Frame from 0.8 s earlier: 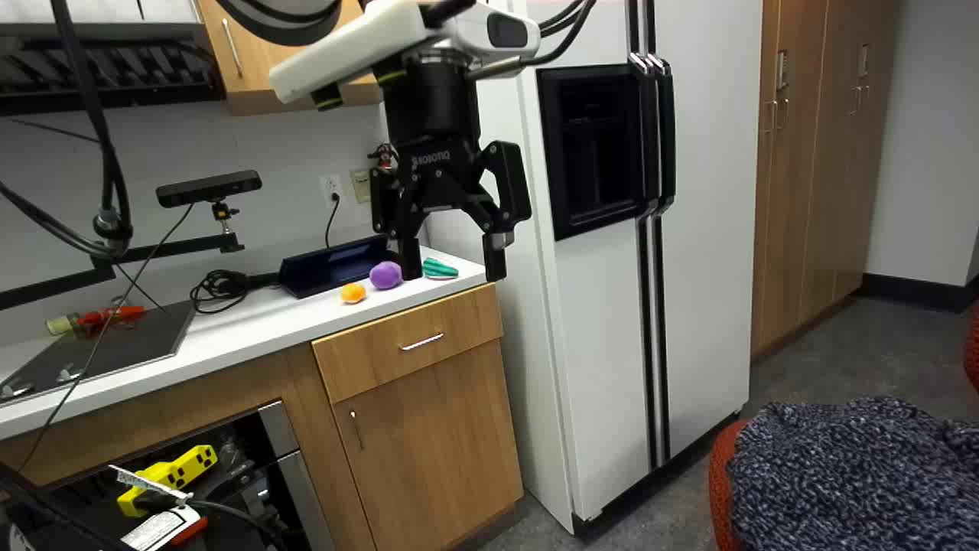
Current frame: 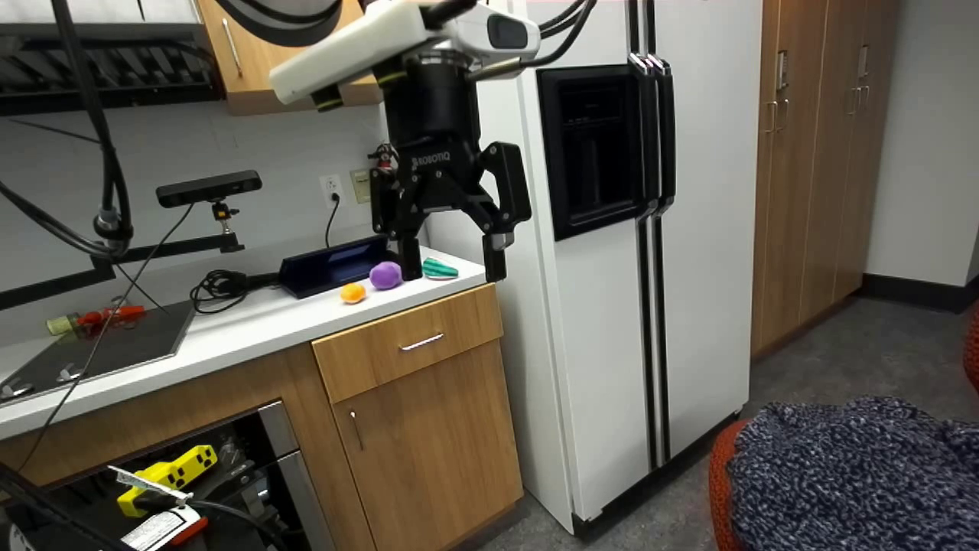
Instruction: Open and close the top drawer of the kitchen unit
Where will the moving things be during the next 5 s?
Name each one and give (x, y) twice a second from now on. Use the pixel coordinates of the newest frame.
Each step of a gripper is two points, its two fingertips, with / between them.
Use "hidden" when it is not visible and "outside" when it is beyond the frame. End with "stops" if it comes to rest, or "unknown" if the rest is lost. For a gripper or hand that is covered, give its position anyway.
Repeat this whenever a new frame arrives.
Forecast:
gripper: (494, 280)/(417, 281) (494, 280)/(417, 281) (494, 280)/(416, 281) (523, 222)/(450, 232) (533, 224)/(461, 233) (511, 248)/(449, 250) (480, 274)/(427, 272) (477, 277)/(425, 275) (468, 280)/(420, 280) (447, 286)/(404, 283) (449, 285)/(406, 282)

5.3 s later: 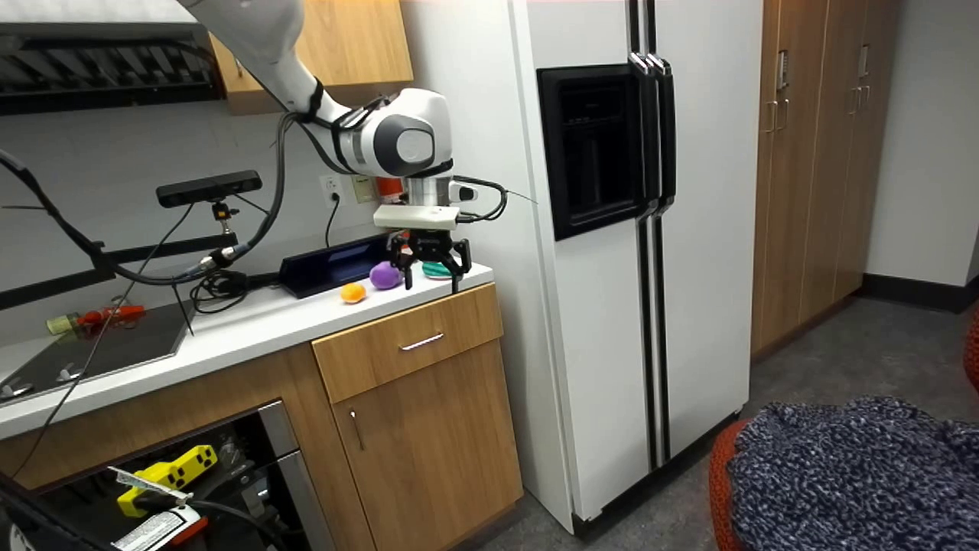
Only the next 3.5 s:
gripper: (454, 292)/(412, 288) (467, 306)/(429, 303) (458, 307)/(422, 305) (458, 310)/(423, 306) (458, 328)/(425, 318) (453, 341)/(423, 325) (454, 353)/(424, 335) (447, 361)/(417, 344)

